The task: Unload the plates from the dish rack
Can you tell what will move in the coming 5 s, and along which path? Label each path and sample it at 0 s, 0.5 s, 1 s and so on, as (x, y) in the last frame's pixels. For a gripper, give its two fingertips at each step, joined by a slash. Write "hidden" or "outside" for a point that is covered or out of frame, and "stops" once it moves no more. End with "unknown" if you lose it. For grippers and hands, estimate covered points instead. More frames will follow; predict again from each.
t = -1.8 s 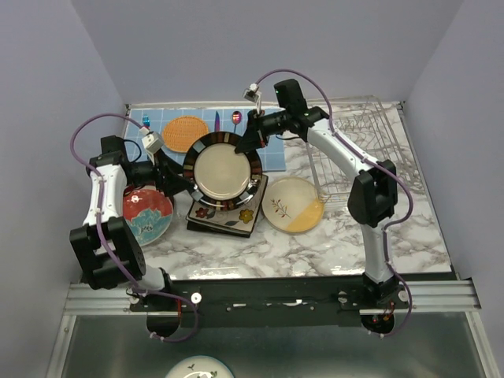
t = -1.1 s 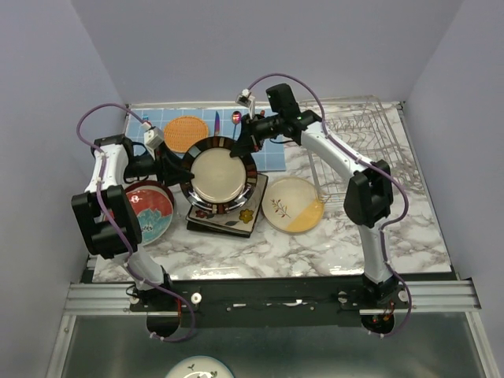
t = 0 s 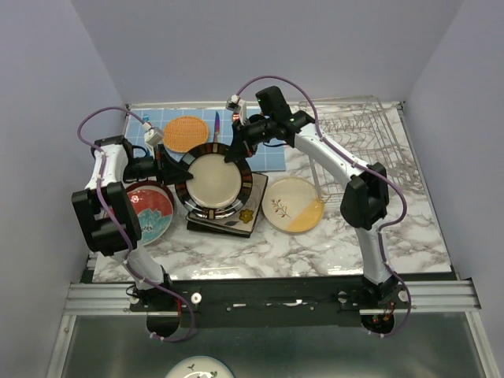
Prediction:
round cream plate with dark striped rim: (213, 181) (211, 185) (206, 186) (198, 177) (195, 170) (173, 166) (158, 174) (148, 184) (143, 191) stops
robot's left gripper: (193, 173)/(194, 175) (193, 172)/(193, 174) (189, 167)/(190, 168) (188, 157)/(188, 157) (187, 150)/(187, 151) (158, 144)/(159, 145) (143, 154)/(144, 154) (131, 165)/(132, 166) (127, 171)/(127, 171) (125, 174)/(125, 174) (129, 172)/(129, 172)
robot's right gripper: (226, 159)/(226, 159) (223, 162)/(224, 158) (222, 159)/(224, 156) (224, 164)/(225, 160) (227, 172)/(228, 169) (229, 169)/(230, 165) (232, 176)/(232, 173) (233, 178)/(233, 174) stops

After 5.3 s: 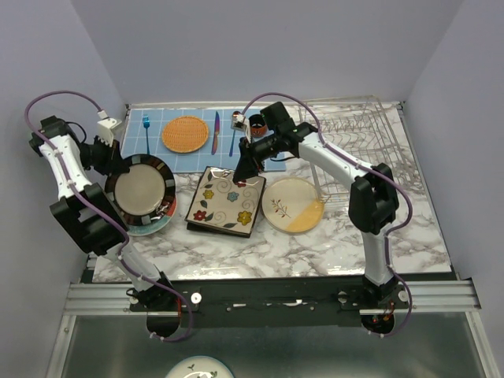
round cream plate with dark striped rim: (140, 190) (138, 186) (139, 187) (142, 189) (147, 195) (146, 190) (145, 192) (141, 197) (136, 200) stops
robot's left gripper: (129, 168)/(130, 168) (129, 165)/(130, 165) (129, 164)/(130, 164) (133, 171)/(134, 171) (132, 174)/(133, 174) (123, 172)/(124, 172) (122, 184)/(123, 183) (113, 191)/(114, 191) (113, 196)/(113, 196) stops

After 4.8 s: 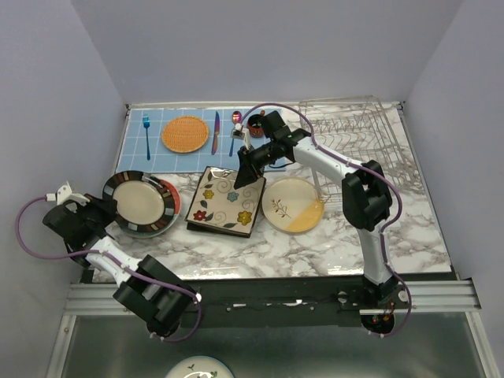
round cream plate with dark striped rim: (139, 201) (139, 201) (143, 201) (147, 201) stops
robot's left gripper: (114, 199)/(114, 199) (114, 199)/(115, 199) (119, 202)/(119, 202) (123, 203)/(123, 203) (123, 202)/(123, 202) (125, 201)/(125, 201) (127, 201)/(127, 201) (127, 201)/(127, 201) (127, 202)/(128, 201) (126, 204)/(128, 201) (120, 207)/(123, 202)

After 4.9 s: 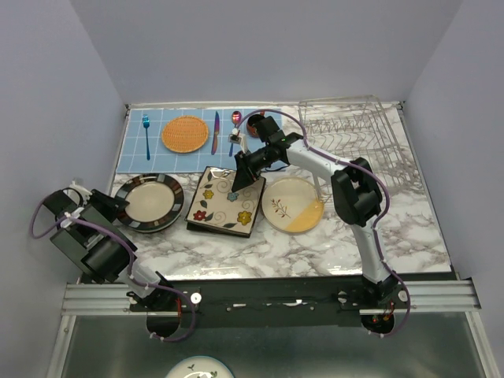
robot's left gripper: (123, 206)/(126, 202) (118, 209)/(122, 203) (118, 208)/(123, 202) (117, 206)/(123, 201) (116, 205)/(123, 200) (114, 203)/(121, 199) (113, 199)/(120, 195) (115, 194)/(122, 191) stops

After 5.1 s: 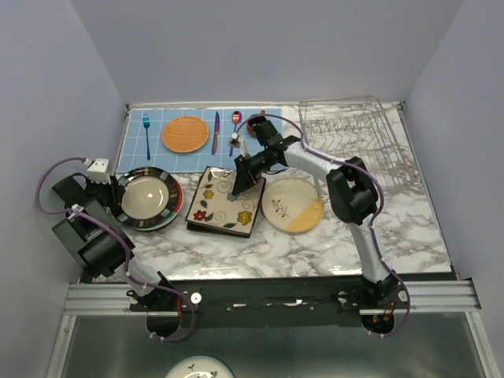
robot's left gripper: (114, 191)/(123, 192) (113, 192)/(123, 194) (112, 193)/(122, 196) (112, 193)/(123, 196) (110, 191)/(127, 197) (106, 190)/(128, 198) (112, 192)/(136, 201) (118, 196)/(143, 203) (114, 180)/(140, 186) (123, 155)/(151, 156) (141, 132)/(169, 133)
robot's right gripper: (233, 194)/(234, 192) (232, 194)/(234, 192) (232, 194)/(234, 192) (232, 194)/(234, 192) (232, 194)/(233, 192) (232, 194)/(233, 192) (232, 194)/(233, 192) (234, 187)/(237, 184) (240, 160)/(246, 154) (286, 118)/(303, 110) (328, 110)/(347, 106)

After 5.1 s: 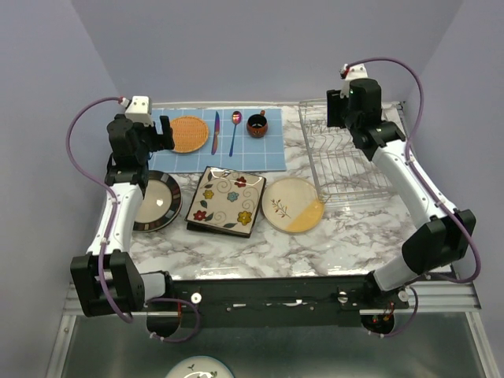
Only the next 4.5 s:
wire dish rack: (355, 150) (355, 150) (355, 150) (355, 150) (355, 150) (355, 150) (355, 150) (362, 147) (363, 144) (365, 141)
robot's left gripper: (143, 128)/(171, 128) (150, 127)/(177, 128) (150, 129)/(177, 131) (151, 132)/(178, 134) (152, 134)/(179, 137) stops
robot's right gripper: (332, 112)/(352, 109) (342, 108)/(366, 107) (338, 120)/(356, 117) (338, 129)/(350, 126) (335, 133)/(345, 131) (337, 137)/(339, 137) (341, 137)/(341, 137) (352, 135)/(352, 135) (353, 130)/(353, 130) (357, 129)/(357, 129)

